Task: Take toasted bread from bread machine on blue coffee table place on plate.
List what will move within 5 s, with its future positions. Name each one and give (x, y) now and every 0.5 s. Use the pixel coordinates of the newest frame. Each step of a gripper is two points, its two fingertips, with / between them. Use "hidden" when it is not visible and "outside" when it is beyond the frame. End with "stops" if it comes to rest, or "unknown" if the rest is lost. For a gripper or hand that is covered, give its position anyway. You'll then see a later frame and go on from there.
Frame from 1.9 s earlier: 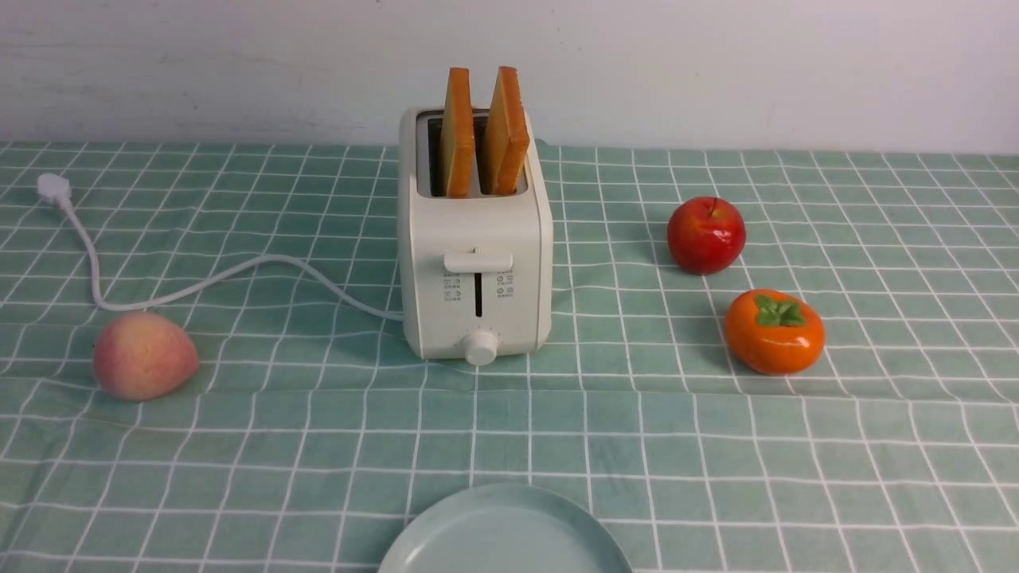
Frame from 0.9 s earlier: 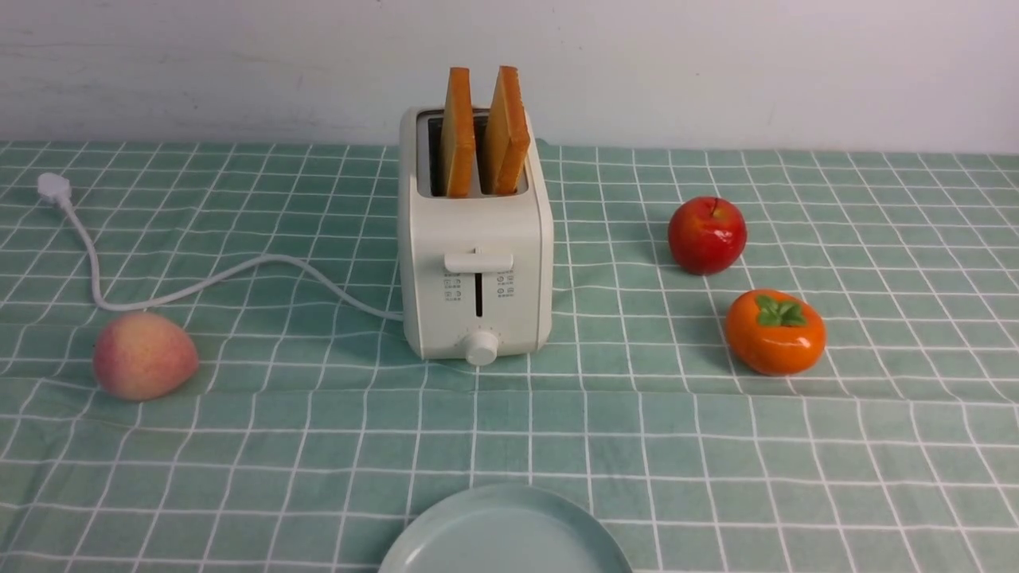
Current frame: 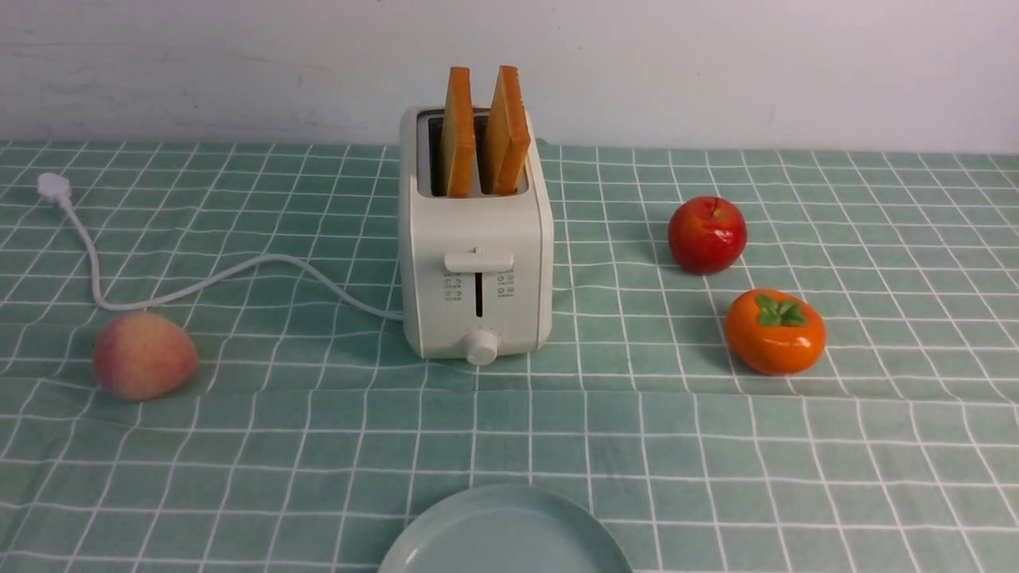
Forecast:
toasted bread slice: (506, 143) (506, 143) (506, 143) (502, 141) (495, 232) (490, 386) (484, 539) (492, 544) (523, 557) stops
toasted bread slice: (459, 143) (459, 143) (459, 143) (459, 143) (454, 143) (445, 143) (437, 143) (436, 143) (436, 143) (436, 143) (446, 146)
robot's left gripper: outside (99, 410)/(139, 395) (138, 423)/(177, 408) (138, 432)/(178, 418) (139, 433)/(178, 418) (138, 441)/(177, 427) (139, 428)/(178, 413) (136, 337)/(177, 325) (214, 200)/(298, 185) (357, 100)/(432, 84) (389, 134)/(452, 114)
robot's right gripper: outside (771, 255)/(801, 260) (520, 82)/(566, 81) (489, 146)/(528, 140) (551, 7)/(565, 6) (714, 92)/(724, 91) (535, 539)/(542, 534) (520, 538)/(536, 532) (548, 513)/(595, 482) (689, 471)/(748, 432) (722, 476)/(785, 437)

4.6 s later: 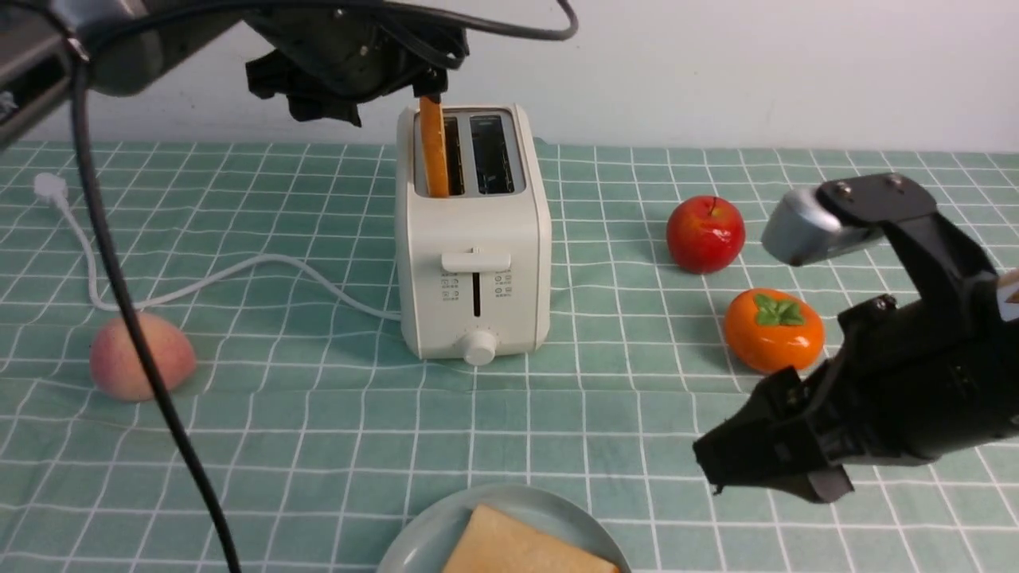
toasted bread slice: (436, 143) (449, 146) (447, 145) (441, 145) (430, 153) (433, 187) (517, 458) (517, 545) stops
robot's left gripper: (358, 106)/(432, 89) (391, 136)/(452, 116) (391, 129)/(453, 108) (407, 162)/(464, 141) (415, 141)/(436, 134) (357, 96)/(374, 94) (498, 497)/(510, 494) (423, 542)/(483, 526) (244, 466)/(324, 457) (131, 502)/(131, 502) outside
robot's right gripper: (701, 466)/(762, 427) (723, 477)/(786, 437) (725, 482)/(788, 441) (726, 484)/(789, 443) (727, 484)/(789, 444) (756, 480)/(817, 432) (727, 414)/(792, 371) (717, 423)/(781, 383) (744, 408)/(757, 402) (776, 340)/(776, 340) outside

